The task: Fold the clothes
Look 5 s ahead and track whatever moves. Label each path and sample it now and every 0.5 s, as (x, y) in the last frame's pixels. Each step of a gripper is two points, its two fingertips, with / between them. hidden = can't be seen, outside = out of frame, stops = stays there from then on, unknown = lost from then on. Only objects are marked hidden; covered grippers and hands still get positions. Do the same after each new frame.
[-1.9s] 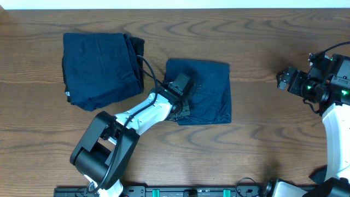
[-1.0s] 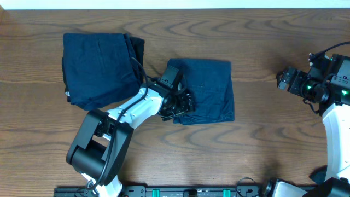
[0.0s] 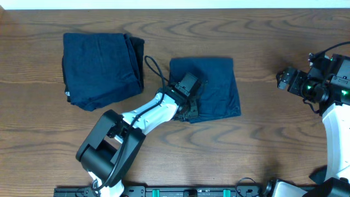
folded navy shorts: (205, 89) (204, 92) (196, 83) (177, 63) (158, 42) (143, 34) (121, 36) (111, 43) (101, 49) (99, 50) (98, 49)
robot's left gripper: (185, 114)/(195, 112) (191, 111)/(191, 111) (173, 96)/(174, 96) (152, 72)/(153, 72) (145, 44)/(146, 44) (122, 35)/(123, 35) (93, 45)/(93, 44) (71, 60)/(82, 53) (81, 53)/(82, 53) (107, 58)/(108, 57) (124, 78)/(125, 78)

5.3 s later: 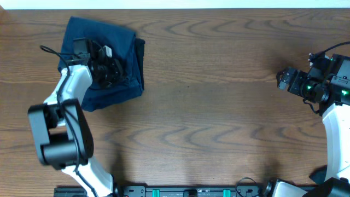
robot's left gripper: (127, 74)/(127, 74) (84, 54)/(84, 53) (76, 77)/(76, 77) (67, 65)/(68, 64) (79, 62)/(96, 51) (78, 65)/(99, 50) stops
robot's right gripper: (278, 75)/(302, 84) (278, 75)/(302, 84) (278, 75)/(302, 84) (278, 75)/(302, 84) (278, 75)/(302, 84) (278, 75)/(302, 84) (278, 76)/(303, 85) (257, 94)/(292, 83) (255, 116)/(289, 105) (245, 110)/(276, 101) (243, 111)/(272, 104)

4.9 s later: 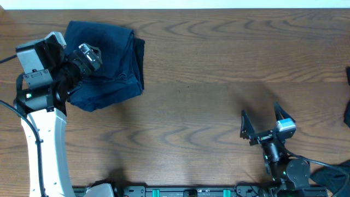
robot's left gripper: (78, 65)/(99, 50) (78, 65)/(99, 50) (78, 65)/(99, 50) (78, 65)/(99, 50) (78, 65)/(99, 50) (85, 69)/(112, 60) (93, 130)/(125, 136) (98, 138)/(127, 140) (104, 113)/(130, 114) (101, 113)/(127, 111) (100, 112)/(129, 112)

